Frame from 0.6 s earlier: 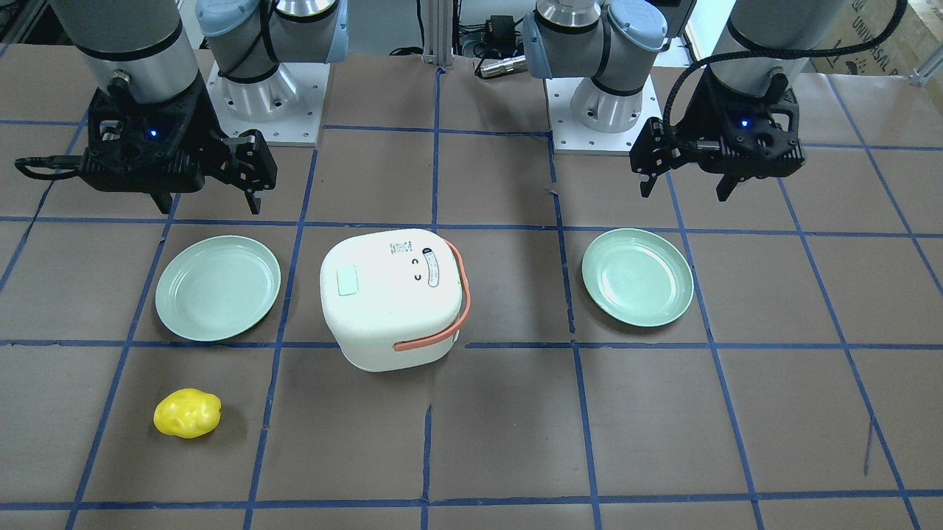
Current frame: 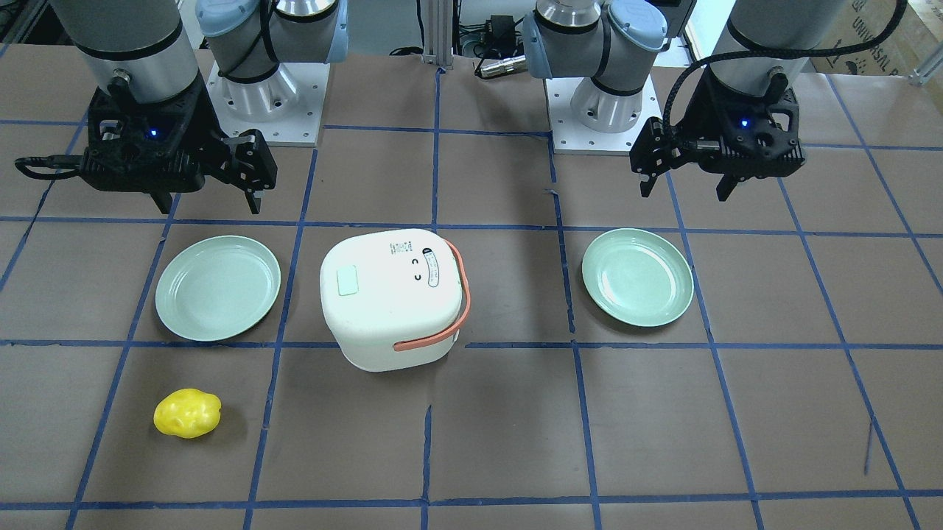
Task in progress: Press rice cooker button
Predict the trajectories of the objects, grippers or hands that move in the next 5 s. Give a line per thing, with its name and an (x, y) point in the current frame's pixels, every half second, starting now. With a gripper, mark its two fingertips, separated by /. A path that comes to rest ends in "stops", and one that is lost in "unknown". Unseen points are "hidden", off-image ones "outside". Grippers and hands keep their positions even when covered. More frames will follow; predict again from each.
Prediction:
white rice cooker lid: (390, 280) (390, 280) (390, 280) (390, 280) (390, 280) (390, 280) (390, 280) (390, 280) (390, 276) (390, 269) (398, 259)
robot's right gripper: (253, 209)/(171, 210) (272, 203)/(192, 199) (314, 200)/(237, 196) (323, 227)/(247, 224) (328, 242)/(265, 240) (327, 256)/(316, 256) (339, 271)/(338, 271) (347, 273)/(346, 273) (348, 279)/(347, 280) (348, 280)/(345, 280) (321, 235)/(278, 238)

